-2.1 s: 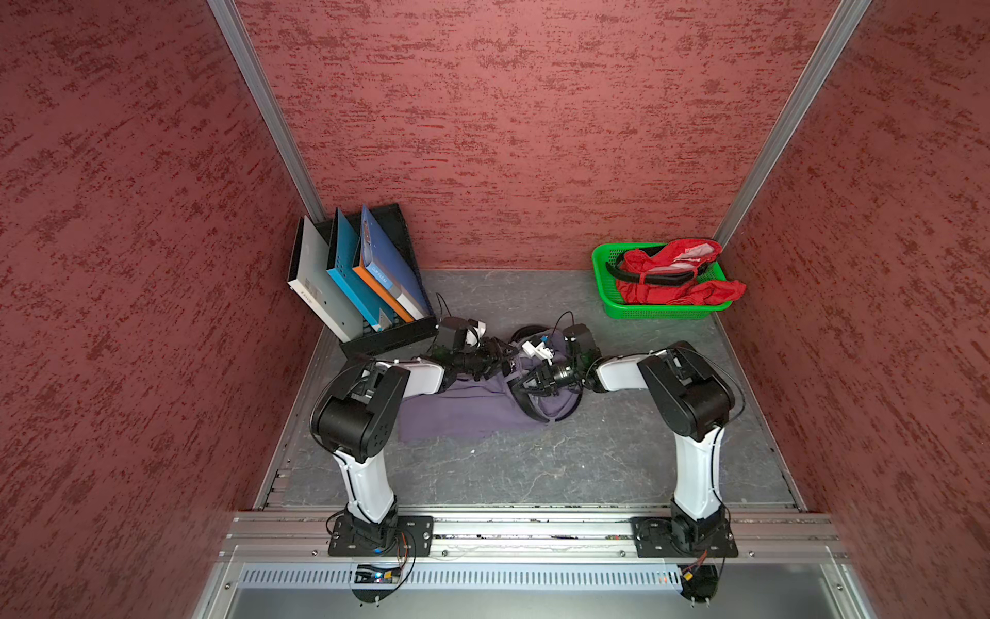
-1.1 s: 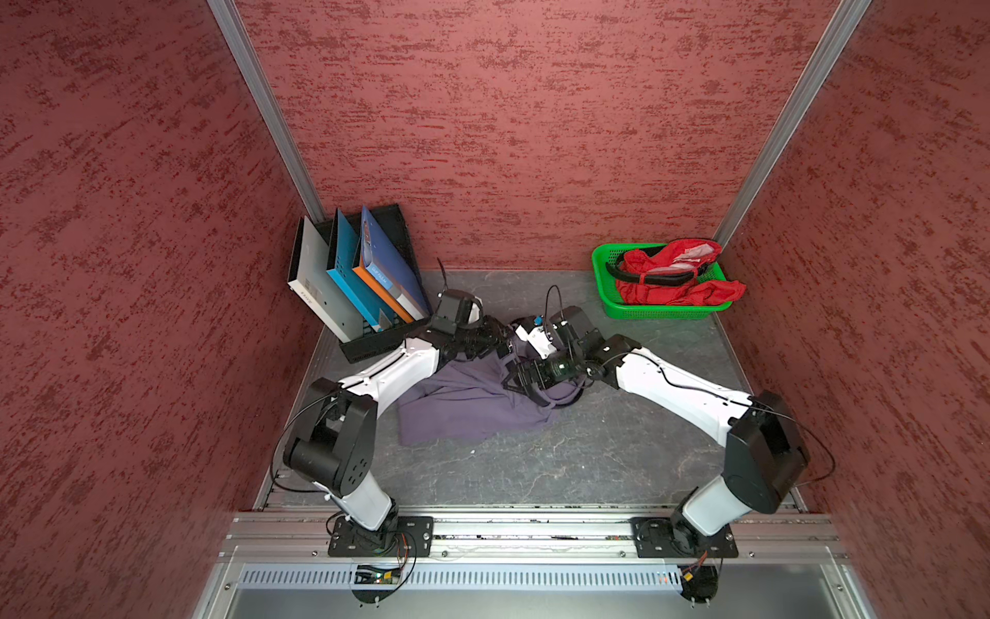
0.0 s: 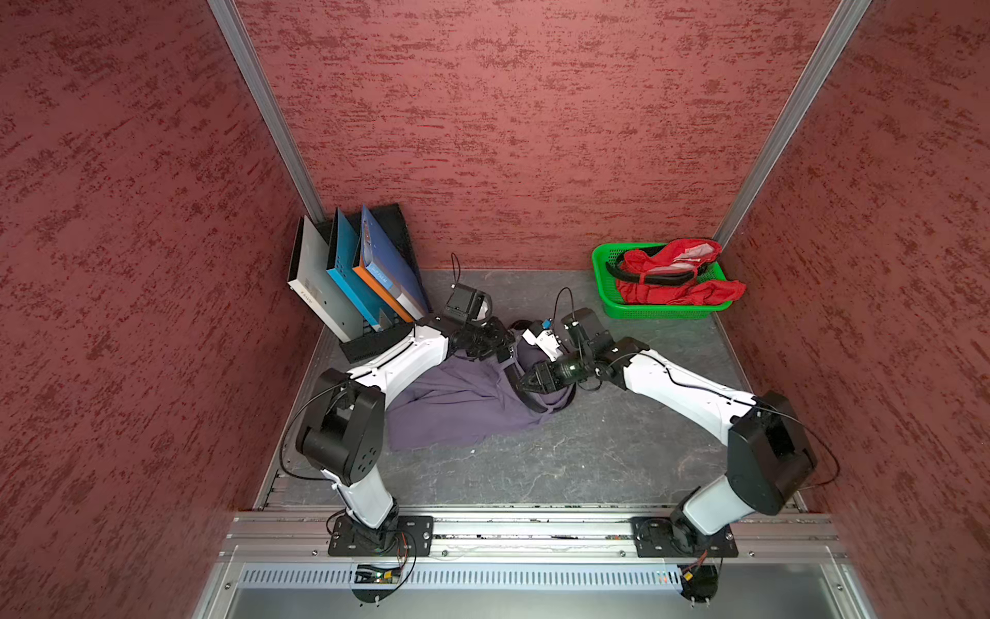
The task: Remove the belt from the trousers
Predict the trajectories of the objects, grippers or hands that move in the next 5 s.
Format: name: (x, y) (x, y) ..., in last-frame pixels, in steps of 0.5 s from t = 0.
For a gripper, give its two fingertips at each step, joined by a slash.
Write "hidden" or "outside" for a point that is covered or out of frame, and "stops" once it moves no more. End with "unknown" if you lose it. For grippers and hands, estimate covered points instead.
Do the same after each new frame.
black belt: (540, 370) (540, 370) (541, 370) (541, 370) (547, 370) (553, 371) (557, 373) (557, 378) (557, 382) (554, 383) (549, 381)
robot's left gripper: (502, 348)/(514, 341) (503, 349)/(514, 342) (503, 350)/(515, 343) (504, 351)/(515, 344) (503, 350)/(515, 343) (517, 358)/(527, 350) (525, 363)/(535, 354) (521, 369)/(532, 360) (520, 374)/(531, 365) (516, 372)/(526, 364) (497, 371)/(506, 362)
robot's right gripper: (517, 386)/(525, 383) (516, 389)/(523, 386) (521, 382)/(529, 379) (520, 382)/(528, 379) (514, 379)/(516, 379) (525, 387)/(526, 386) (535, 394)/(536, 393) (537, 404)/(538, 404) (545, 411)/(546, 411) (548, 411)/(549, 411) (537, 405)/(538, 405)

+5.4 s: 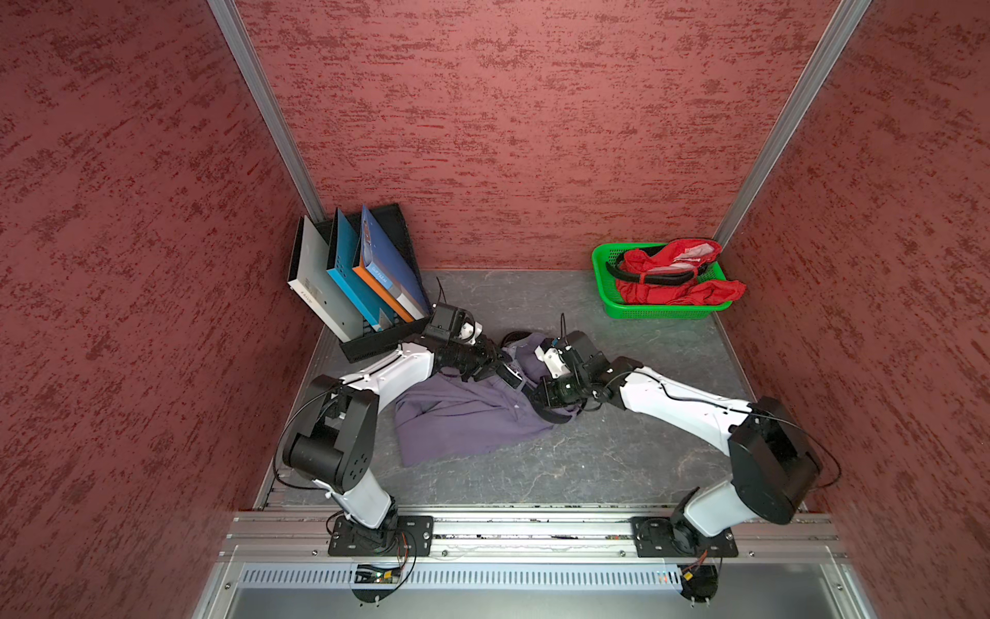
robot's left gripper: (498, 367)/(507, 358) (482, 359)/(493, 344) (492, 366)/(499, 362) (487, 391)/(499, 387) (488, 370)/(501, 367) (490, 390)/(502, 387) (496, 395)/(509, 392) (495, 396)/(507, 393) (495, 395)/(504, 393) (497, 394)/(500, 393) (495, 396)/(509, 392)
robot's right gripper: (535, 401)/(536, 401) (532, 434)/(533, 433) (524, 431)/(525, 430) (515, 415)/(516, 414) (501, 410)/(527, 391) (547, 374)/(583, 364) (549, 384)/(584, 376) stops

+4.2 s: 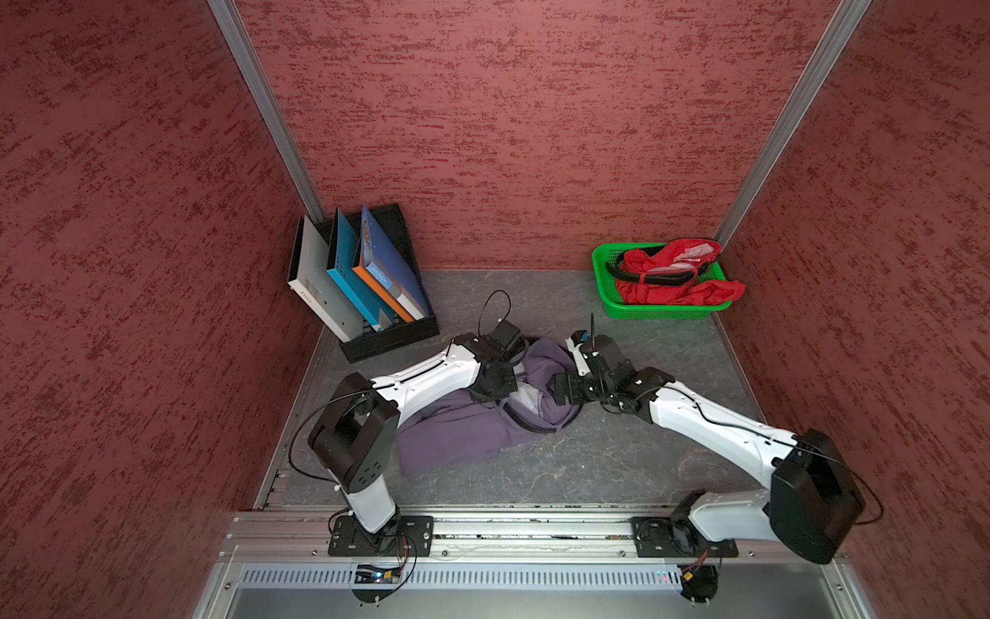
robot's left gripper: (496, 395)/(502, 393) (497, 394)/(501, 393) (493, 396)/(510, 391) (470, 392)/(488, 383) (474, 389)/(489, 379) (482, 396)/(496, 386) (483, 394)/(496, 384) (491, 385)/(503, 375) (500, 372)/(511, 363) (504, 375)/(514, 365) (510, 373)/(520, 364)
robot's right gripper: (548, 387)/(581, 381) (548, 387)/(581, 381) (547, 388)/(579, 382) (548, 397)/(572, 390) (527, 422)/(541, 413) (519, 426)/(528, 420) (515, 418)/(516, 417) (526, 397)/(526, 397) (529, 402)/(529, 401) stops

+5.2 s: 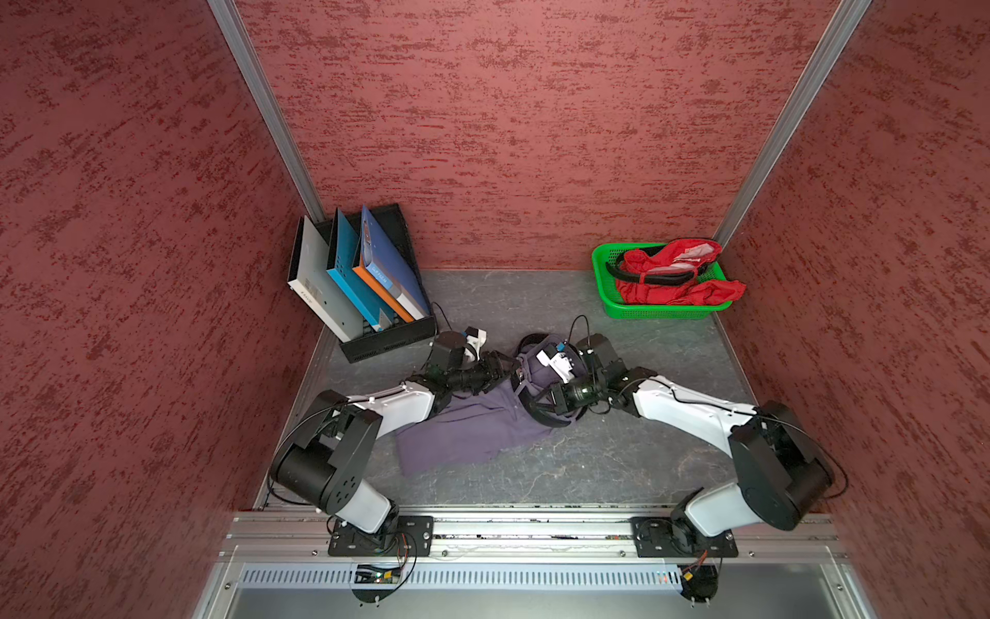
purple trousers: (484, 413) (484, 413) (484, 413) (485, 413) (488, 409) (491, 411) (496, 420) (500, 430) (501, 432) (501, 432) (481, 430)
black belt: (546, 381) (546, 381) (547, 382) (549, 383) (556, 377) (562, 385) (564, 405) (567, 425) (568, 429) (568, 430) (544, 402)
robot's left gripper: (511, 374)/(520, 365) (510, 378)/(521, 367) (513, 382)/(523, 372) (513, 381)/(520, 374) (513, 366)/(521, 359) (523, 349)/(531, 342) (481, 300)/(481, 300) (495, 355)/(503, 347) (509, 376)/(517, 368) (506, 390)/(514, 382) (506, 388)/(513, 380)
robot's right gripper: (531, 404)/(531, 404) (530, 405)/(531, 405) (531, 406)/(531, 406) (533, 412)/(534, 412) (540, 403)/(540, 403) (549, 396)/(549, 396) (556, 483)/(557, 483) (551, 411)/(571, 407) (549, 410)/(564, 411) (536, 417)/(545, 418) (514, 385)/(515, 385)

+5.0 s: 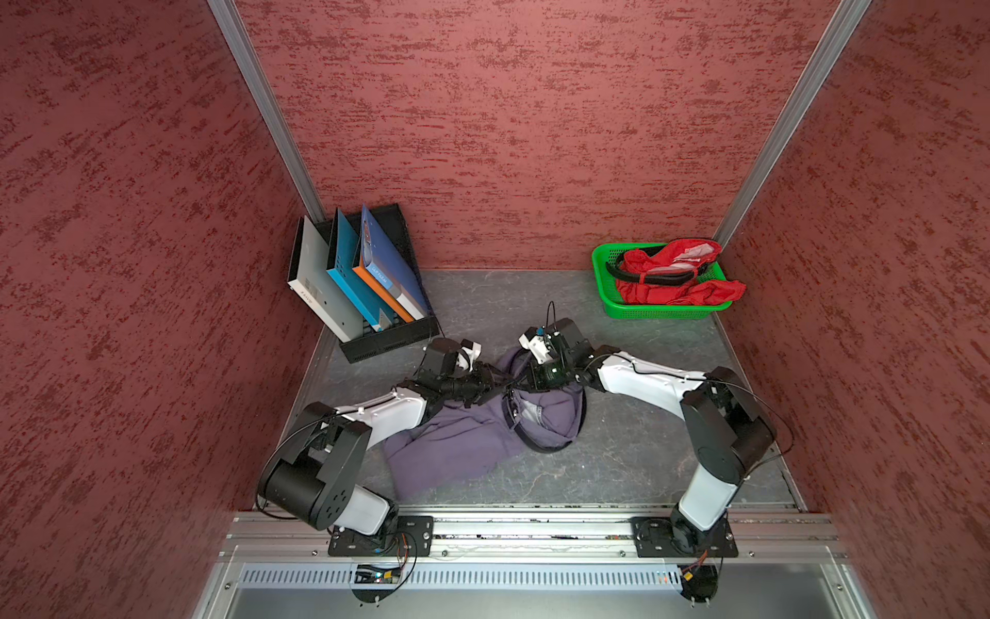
black belt: (544, 402) (537, 388) stops
robot's left gripper: (506, 388)/(513, 380) (485, 379)/(496, 372) (489, 405)/(502, 398) (492, 407)/(507, 399) (494, 409)/(508, 402) (496, 407)/(510, 400) (487, 403)/(501, 398) (487, 403)/(501, 398) (496, 404)/(500, 402) stops
robot's right gripper: (514, 385)/(515, 385) (511, 374)/(526, 369) (536, 406)/(547, 401) (530, 424)/(539, 418) (526, 419)/(529, 417) (513, 412)/(515, 411) stops

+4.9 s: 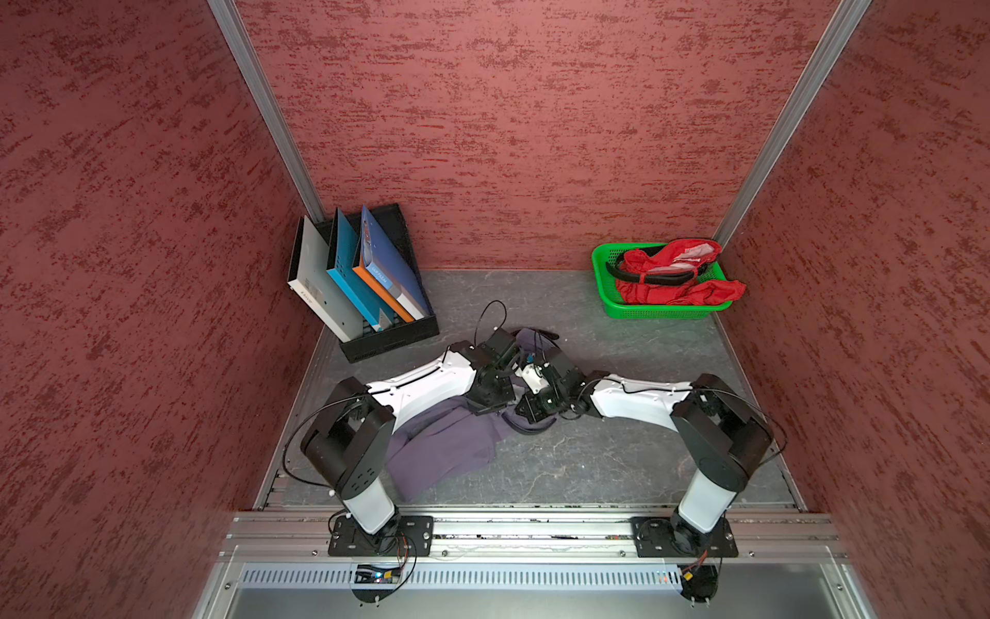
purple trousers: (467, 421) (467, 421) (469, 419) (470, 418) (471, 417) (475, 412) (483, 400) (485, 394) stops
robot's left gripper: (498, 408)/(501, 408) (496, 408)/(503, 406) (499, 405)/(502, 404) (494, 403)/(504, 400) (493, 402)/(502, 399) (500, 397)/(503, 396) (507, 381)/(511, 379) (510, 375)/(514, 373) stops
robot's right gripper: (517, 411)/(519, 410) (518, 410)/(524, 407) (520, 417)/(527, 410) (520, 425)/(527, 420) (516, 424)/(518, 423) (523, 427)/(524, 426) (535, 435)/(536, 434) (559, 436)/(566, 434) (516, 405)/(527, 402) (516, 404)/(518, 403) (546, 435)/(547, 435)

